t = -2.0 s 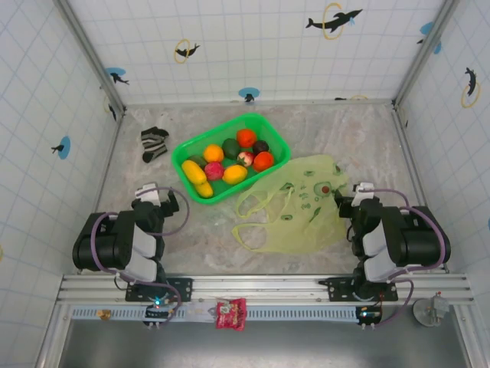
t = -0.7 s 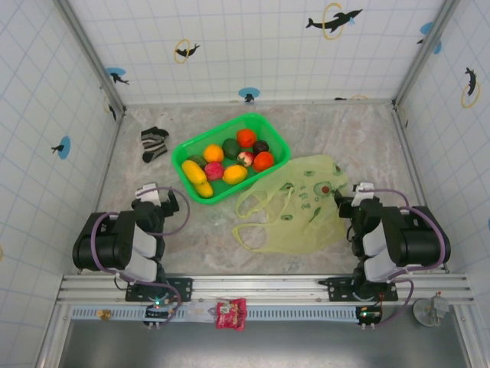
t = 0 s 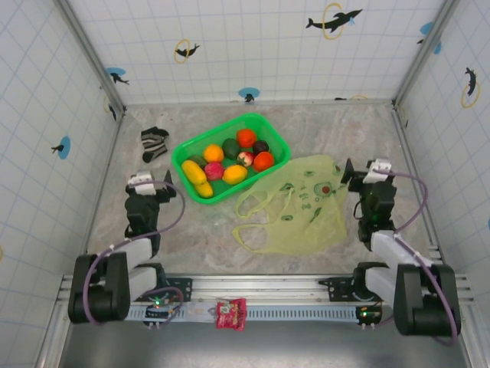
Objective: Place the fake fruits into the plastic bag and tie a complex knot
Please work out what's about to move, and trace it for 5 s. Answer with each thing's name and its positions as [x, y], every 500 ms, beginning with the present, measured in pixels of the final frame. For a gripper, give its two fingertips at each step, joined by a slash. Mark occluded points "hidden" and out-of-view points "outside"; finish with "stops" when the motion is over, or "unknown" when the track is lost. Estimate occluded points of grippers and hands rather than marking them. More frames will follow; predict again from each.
yellow-green plastic bag: [297, 205] [297, 205] [297, 205] [298, 205] [314, 198] [316, 199] [316, 199] [315, 199] [314, 196] [309, 201] [306, 204]
robot's left gripper: [141, 175]/[168, 172] [187, 143]/[215, 155] [189, 174]/[214, 173] [185, 189]/[211, 187] [187, 189]/[211, 188] [207, 181]/[231, 185] [197, 181]/[222, 185] [197, 181]/[222, 185] [209, 184]/[228, 191] [241, 190]/[251, 210] [253, 193]/[254, 215]
robot's right gripper: [348, 160]/[377, 163] [285, 147]/[316, 135] [289, 177]/[305, 174] [272, 234]/[291, 222] [291, 230]/[303, 222] [292, 199]/[300, 199] [283, 199]/[294, 203] [283, 194]/[284, 194] [282, 184]/[282, 184] [279, 179]/[279, 179] [278, 178]/[279, 178]

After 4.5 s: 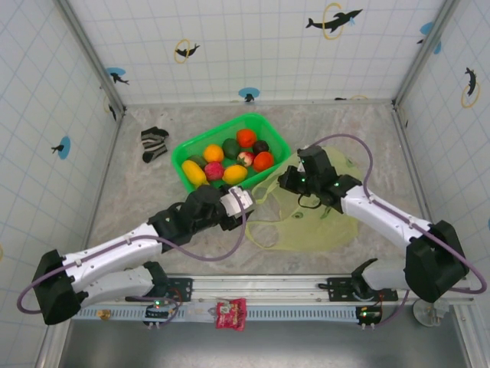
green plastic basket: [231, 158] [231, 158] [231, 158] [231, 158] [232, 157] [233, 156] [242, 151] [278, 140] [296, 142] stops
yellow-green plastic bag: [309, 201] [306, 204] [303, 206] [300, 209] [300, 209] [300, 210] [296, 212] [263, 215] [223, 207] [201, 192] [202, 186]
pinkish-red round fruit: [214, 171] [214, 171] [214, 171] [214, 171] [215, 170] [217, 169] [225, 162] [258, 145] [279, 145] [279, 145] [283, 144]
red-orange round fruit: [263, 161] [263, 161] [263, 161] [263, 161] [264, 160] [265, 160] [271, 158] [303, 157] [328, 163] stops
long yellow mango: [194, 172] [194, 172] [194, 172] [194, 172] [196, 171] [197, 171] [206, 164] [242, 143] [264, 142] [265, 142] [268, 143]
robot's left gripper: [240, 189]/[251, 210] [252, 193]/[254, 215] [258, 198]/[258, 207] [260, 198]/[260, 198] [260, 195]/[260, 195] [255, 197]/[255, 197] [245, 191]/[245, 191] [224, 179]/[224, 179] [188, 160]/[188, 160] [176, 146]/[176, 146] [181, 147]/[181, 147]
robot's right gripper: [279, 179]/[279, 179] [278, 178]/[279, 178] [275, 176]/[275, 177] [278, 177]/[281, 178] [281, 161]/[295, 164] [277, 145]/[296, 147] [283, 144]/[290, 145] [327, 154]/[334, 157] [338, 145]/[354, 152] [243, 184]/[246, 182] [220, 138]/[226, 137]

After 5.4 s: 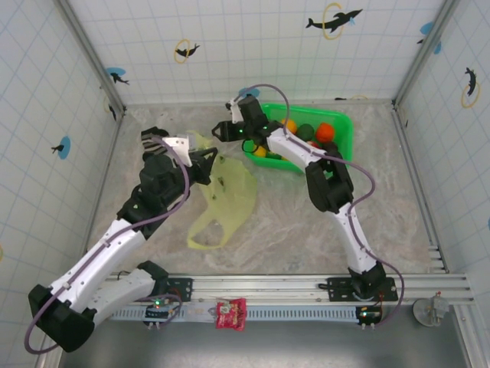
yellow-green plastic bag: [224, 188] [228, 188] [232, 187] [232, 188] [226, 179] [214, 144] [209, 139] [205, 144] [216, 172] [222, 180] [220, 180]
robot's left gripper: [215, 150]/[215, 150] [221, 156]/[221, 156] [217, 160]/[217, 160] [215, 160]/[215, 160] [209, 155]/[210, 155] [184, 178]/[184, 178] [195, 153]/[195, 153] [220, 160]/[220, 160] [225, 166]/[225, 166] [220, 166]/[220, 166] [213, 170]/[213, 170]
robot's right gripper: [213, 131]/[225, 130] [246, 150]/[259, 147] [274, 153]/[294, 150] [228, 172]/[241, 167] [220, 177]/[221, 176] [246, 132]/[246, 132] [234, 114]/[234, 114] [227, 122]/[229, 122] [237, 141]/[248, 139] [280, 127]/[296, 128] [277, 137]/[297, 137]

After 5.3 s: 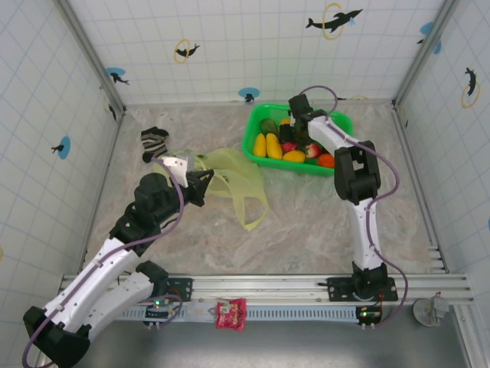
yellow-green plastic bag: [218, 179] [218, 179] [218, 179] [218, 179] [218, 175] [218, 167] [220, 166] [224, 169] [227, 171] stops
pinkish-red round fruit: [289, 144] [294, 140] [259, 154] [220, 179] [217, 179] [229, 172] [235, 170] [236, 171] stops
robot's left gripper: [212, 172]/[212, 172] [212, 172]/[212, 172] [212, 171]/[212, 171] [212, 171]/[212, 171] [215, 173]/[215, 173] [206, 172]/[206, 172] [203, 181]/[203, 181] [212, 186]/[212, 186] [214, 183]/[214, 183] stops
robot's right gripper: [280, 139]/[297, 140] [286, 133]/[299, 134] [247, 142]/[258, 142] [210, 171]/[218, 171] [190, 172]/[199, 171] [216, 153]/[235, 152] [231, 160]/[250, 159] [227, 165]/[239, 164] [235, 170]/[239, 169] [278, 134]/[279, 134] [335, 151]/[335, 151]

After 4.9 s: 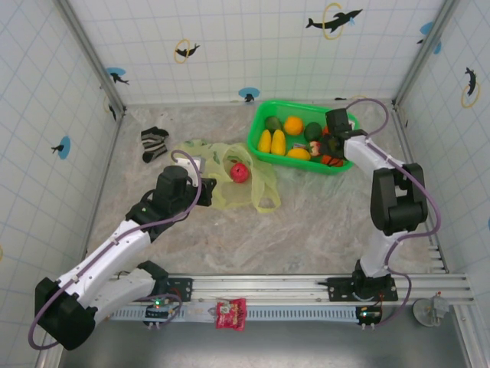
green plastic basket: [302, 136] [307, 139] [313, 158] [312, 164] stops
red-orange round fruit: [332, 159] [332, 163] [320, 185] [312, 193] [313, 195] [315, 196] [315, 185] [313, 177] [315, 185] [321, 198] [320, 202]
long yellow mango: [278, 143] [282, 146] [287, 155] [286, 159] stops
robot's right gripper: [332, 149]/[332, 149] [345, 163]/[345, 163] [323, 201]/[323, 201] [309, 170]/[326, 174] [302, 181]/[321, 182] [304, 189]/[319, 191] [310, 174]/[324, 178] [308, 163]/[323, 167] [295, 169]/[318, 171] [305, 181]/[326, 183] [306, 197]/[329, 200]

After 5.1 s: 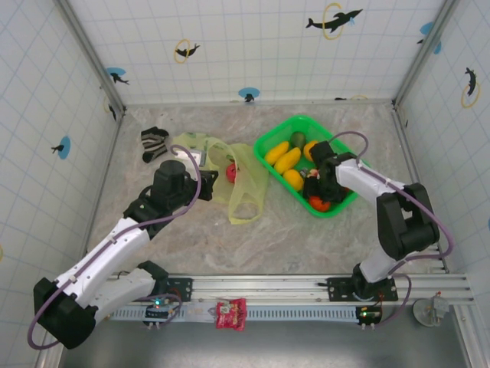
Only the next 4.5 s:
red-orange round fruit: [319, 202] [316, 185] [266, 178] [224, 173] [221, 173] [218, 173] stops
robot's right gripper: [306, 197]/[328, 199] [307, 179]/[324, 181] [251, 161]/[264, 164] [211, 164]/[225, 166] [204, 157]/[224, 158] [216, 166]/[227, 165] [246, 147]/[256, 148] [288, 143]/[300, 152] [285, 147]/[299, 157] [285, 154]/[297, 162]

